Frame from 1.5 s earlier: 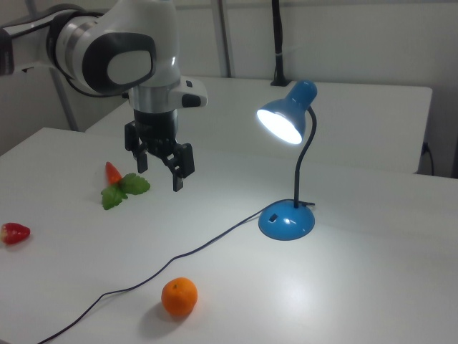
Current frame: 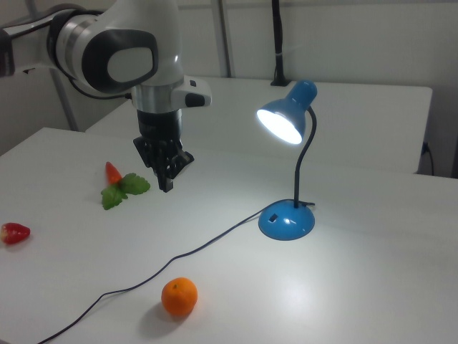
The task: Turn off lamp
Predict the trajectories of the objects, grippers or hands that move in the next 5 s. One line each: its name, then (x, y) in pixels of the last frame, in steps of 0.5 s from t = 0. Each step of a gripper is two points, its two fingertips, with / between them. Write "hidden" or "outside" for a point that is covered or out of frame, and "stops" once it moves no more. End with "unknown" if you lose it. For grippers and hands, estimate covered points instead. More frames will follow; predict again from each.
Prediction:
gripper: (169, 191)/(165, 190) (183, 190)/(180, 189) (212, 194)/(210, 193) (240, 201)/(238, 200) (256, 201)/(254, 200) (260, 204)/(259, 203) (264, 210)/(263, 209) (268, 208)/(266, 207) (273, 213)/(271, 212) (273, 217)/(272, 216) (274, 218)/(273, 217)

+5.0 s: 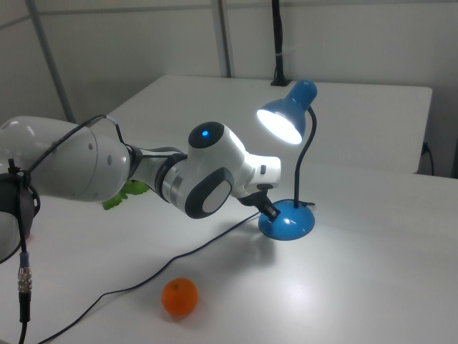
gripper: (274, 218)/(273, 217) (274, 219)/(273, 217) (274, 220)/(273, 219) (274, 220)/(273, 218) (270, 220)/(269, 219) (251, 211)/(250, 210) (217, 206)/(212, 203) (195, 194)/(169, 181) (181, 185)/(151, 171) (182, 188)/(151, 176) (178, 193)/(146, 181)

